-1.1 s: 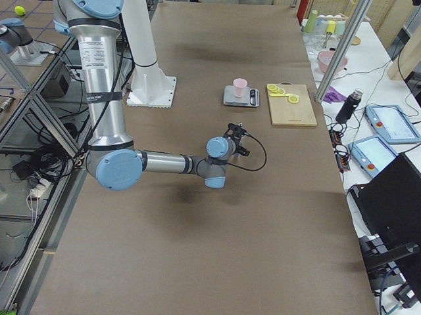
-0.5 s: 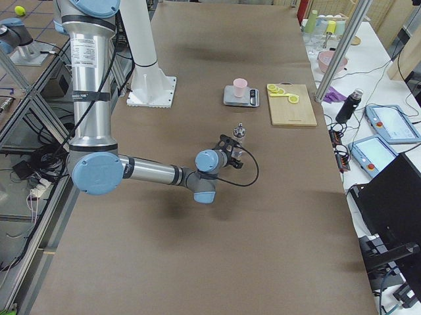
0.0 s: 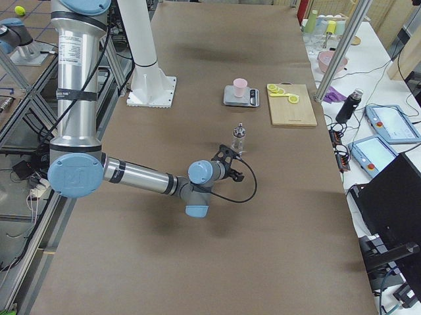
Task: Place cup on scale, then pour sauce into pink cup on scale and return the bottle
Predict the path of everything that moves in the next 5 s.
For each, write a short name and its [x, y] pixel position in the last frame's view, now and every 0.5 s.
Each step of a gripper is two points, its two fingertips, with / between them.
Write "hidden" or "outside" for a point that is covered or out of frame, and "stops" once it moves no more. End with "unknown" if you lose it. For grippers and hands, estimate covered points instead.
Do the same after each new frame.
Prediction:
robot's right gripper: [227, 168]/[242, 178] [231, 195]/[241, 212] [241, 218]/[243, 240] [252, 210]/[251, 233] [246, 190]/[246, 213] [225, 197]/[221, 219] [220, 204]/[216, 226] [222, 206]/[218, 228] [222, 205]/[220, 227] [222, 200]/[221, 223] [222, 198]/[221, 221]

